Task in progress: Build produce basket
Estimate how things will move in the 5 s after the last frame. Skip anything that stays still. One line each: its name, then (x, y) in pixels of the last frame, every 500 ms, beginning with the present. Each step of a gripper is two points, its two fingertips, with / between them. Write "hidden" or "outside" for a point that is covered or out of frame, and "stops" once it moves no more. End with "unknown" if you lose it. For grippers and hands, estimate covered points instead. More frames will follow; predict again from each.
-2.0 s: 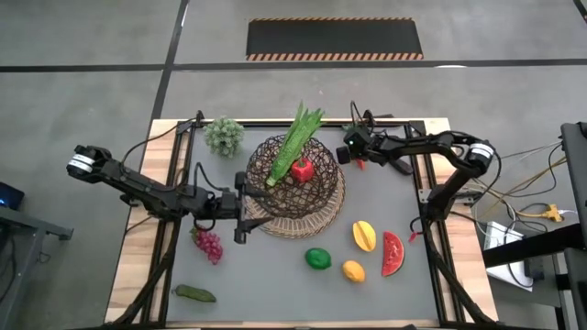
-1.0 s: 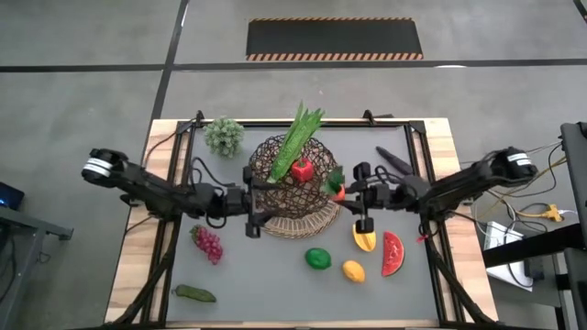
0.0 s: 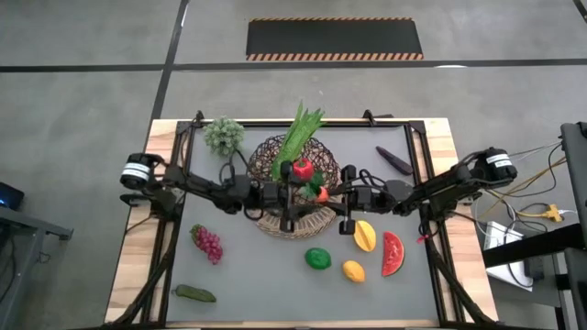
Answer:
orange carrot with green leaves: (318, 191) (303, 177) (287, 163) (272, 152) (265, 152) (264, 153) (272, 157) stops
robot's left gripper: (319, 185)/(319, 204) (321, 190)/(321, 199) (294, 158)/(299, 164) (269, 151)/(275, 154) (260, 151)/(267, 152) (257, 148)/(269, 151) (258, 148)/(271, 153) (271, 174)/(278, 189) (268, 177)/(275, 192) (258, 169)/(265, 184) (255, 167)/(262, 182)
robot's right gripper: (318, 198)/(318, 193) (318, 199)/(318, 191) (323, 185)/(329, 169) (326, 183)/(332, 169) (326, 184)/(331, 170) (325, 184)/(332, 169) (326, 185)/(331, 171) (321, 176)/(328, 164) (358, 140)/(370, 132) (380, 154)/(392, 149) (383, 159)/(394, 152)

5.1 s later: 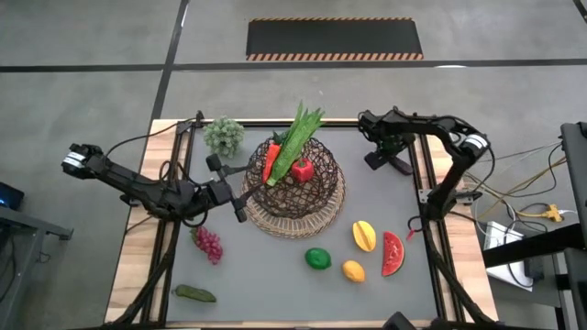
dark purple eggplant: (394, 161) (392, 163) (386, 148) (369, 154) (346, 178) (328, 189) (316, 194) (315, 194) (305, 191) (279, 183) (261, 178)
robot's left gripper: (255, 167)/(262, 182) (255, 167)/(262, 182) (255, 167)/(263, 182) (262, 171)/(269, 186) (271, 178)/(277, 195) (292, 180)/(298, 197) (308, 184)/(313, 200) (310, 188)/(313, 199) (307, 187)/(310, 196) (276, 178)/(278, 187) (255, 169)/(255, 178)
robot's right gripper: (384, 160)/(394, 153) (384, 159)/(387, 157) (381, 142)/(382, 141) (363, 147)/(364, 146) (339, 179)/(339, 176) (329, 189)/(329, 187) (316, 192)/(316, 190) (316, 192)/(316, 188) (315, 192)/(317, 176) (336, 191)/(339, 172) (341, 189)/(344, 172)

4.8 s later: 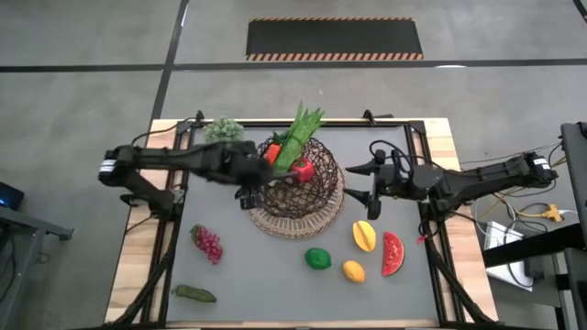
purple grape bunch: (207, 244) (207, 244) (207, 244) (207, 244) (207, 244) (207, 244) (207, 244) (207, 244) (207, 244) (212, 244) (230, 247)
robot's left gripper: (259, 172)/(260, 181) (256, 164)/(255, 172) (256, 167)/(255, 175) (255, 164)/(253, 177) (278, 162)/(279, 178) (280, 219)/(280, 235) (220, 273)/(228, 285) (200, 246)/(214, 250) (204, 241)/(214, 244) (210, 244)/(210, 244) (229, 251)/(230, 252)
robot's right gripper: (344, 187)/(346, 170) (336, 194)/(339, 177) stops

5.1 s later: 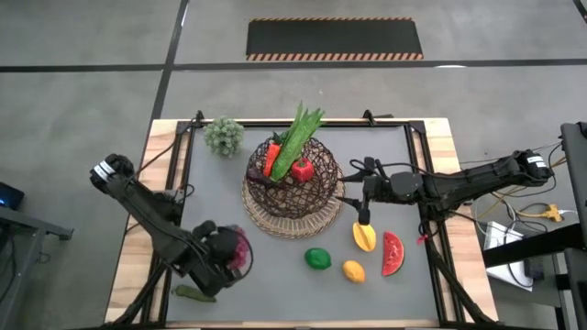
purple grape bunch: (234, 247) (275, 236) (295, 182) (293, 178) (290, 173) (297, 189) stops
yellow starfruit: (364, 236) (364, 236) (364, 236) (364, 236) (364, 236) (364, 236) (364, 236) (364, 236) (364, 236) (364, 236) (354, 224)
robot's left gripper: (236, 251)/(236, 251) (266, 239)/(266, 240) (288, 188)/(288, 189) (285, 174)/(285, 175) (285, 171)/(285, 172) (280, 169)/(286, 176) (284, 177)/(288, 186) (280, 184)/(284, 195) stops
robot's right gripper: (336, 196)/(338, 181) (336, 195)/(338, 180) (336, 196)/(338, 181) (336, 197)/(338, 182) (336, 197)/(338, 182) (336, 197)/(338, 182) (337, 209)/(337, 197) (349, 220)/(355, 213) (362, 227)/(372, 219) (362, 234)/(370, 227) (359, 236)/(359, 235)

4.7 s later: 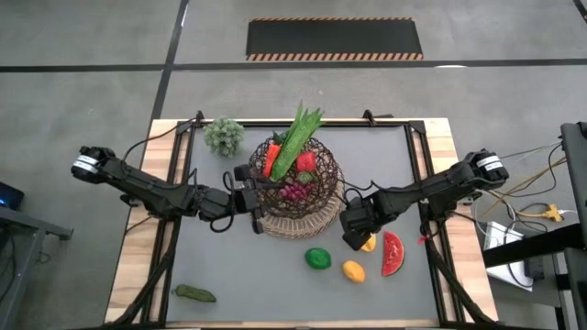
yellow starfruit: (364, 236) (347, 217) (329, 198) (312, 179) hidden hidden hidden (318, 175) stops
robot's left gripper: (279, 186)/(281, 197) (277, 186)/(280, 196) (267, 180)/(270, 191) (263, 177)/(266, 188) (263, 177)/(266, 188) (263, 177)/(266, 188) (263, 177)/(266, 188) (263, 177)/(266, 188) (266, 186)/(268, 198) (283, 229)/(281, 241) (303, 255)/(301, 267)
robot's right gripper: (360, 235)/(365, 230) (360, 235)/(361, 234) (351, 228)/(351, 228) (317, 180)/(317, 179) (320, 170)/(320, 170) (315, 171)/(319, 168) (316, 175)/(322, 169) (323, 228)/(331, 217) (335, 257)/(339, 235) (332, 265)/(330, 243) (336, 260)/(331, 237)

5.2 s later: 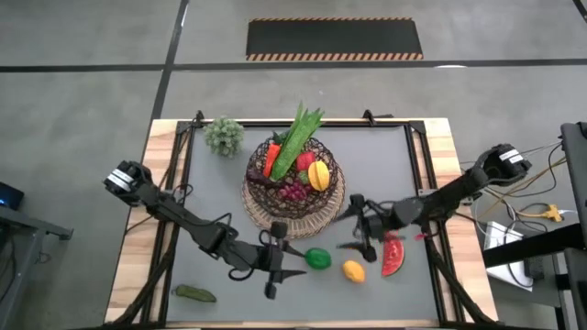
green lime: (318, 258) (318, 258) (318, 258) (318, 258) (319, 257) (319, 256) (321, 257) (319, 256) (307, 233) (299, 217) (296, 213)
robot's left gripper: (307, 259)/(305, 271) (309, 261)/(308, 275) (318, 261)/(316, 280) (319, 251)/(316, 268) (319, 249)/(317, 266) (319, 249)/(317, 264) (319, 253)/(317, 265) (319, 254)/(317, 268) (301, 231)/(301, 246) (286, 209)/(289, 224) (285, 203)/(288, 218)
robot's right gripper: (336, 245)/(331, 222) (349, 221)/(346, 198) (359, 218)/(356, 195) (359, 219)/(356, 196) (358, 219)/(355, 197) (358, 219)/(355, 197) (358, 220)/(354, 197) (357, 220)/(353, 198) (353, 224)/(348, 202) (314, 226)/(312, 201) (297, 219)/(298, 195)

